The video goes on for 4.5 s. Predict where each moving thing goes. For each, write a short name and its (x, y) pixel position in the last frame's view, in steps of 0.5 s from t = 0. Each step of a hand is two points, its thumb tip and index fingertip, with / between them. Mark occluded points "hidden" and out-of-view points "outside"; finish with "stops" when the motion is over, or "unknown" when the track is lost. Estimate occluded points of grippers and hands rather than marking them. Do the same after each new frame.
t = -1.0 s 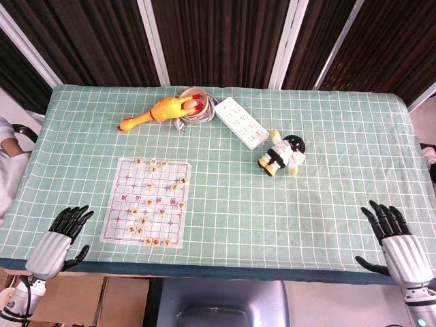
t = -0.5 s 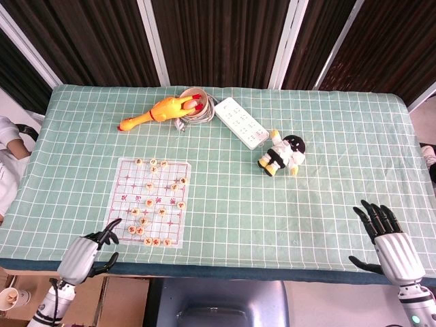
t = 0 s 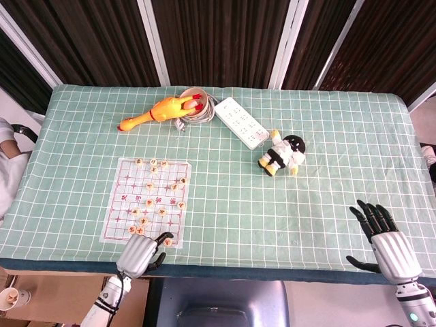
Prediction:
round wooden xiangqi piece with red character: (168, 243) (168, 243) (168, 242) (168, 240) (169, 235) (168, 222) (164, 221) stops
left robot hand: (164, 253)/(172, 236) (167, 254)/(174, 237) (166, 247)/(172, 233) (167, 245)/(171, 234) (168, 240)/(170, 229) (167, 227)/(169, 216) (163, 226)/(166, 215) (161, 227)/(164, 216) (158, 228)/(164, 211) (110, 249)/(118, 220)
right robot hand: (347, 257)/(350, 208) (345, 259)/(347, 210) (345, 259)/(348, 209) (346, 259)/(349, 210) (346, 259)/(349, 209) (345, 259)/(347, 210) (344, 262)/(346, 212) (347, 263)/(350, 213) (346, 266)/(347, 216) (345, 267)/(346, 218)

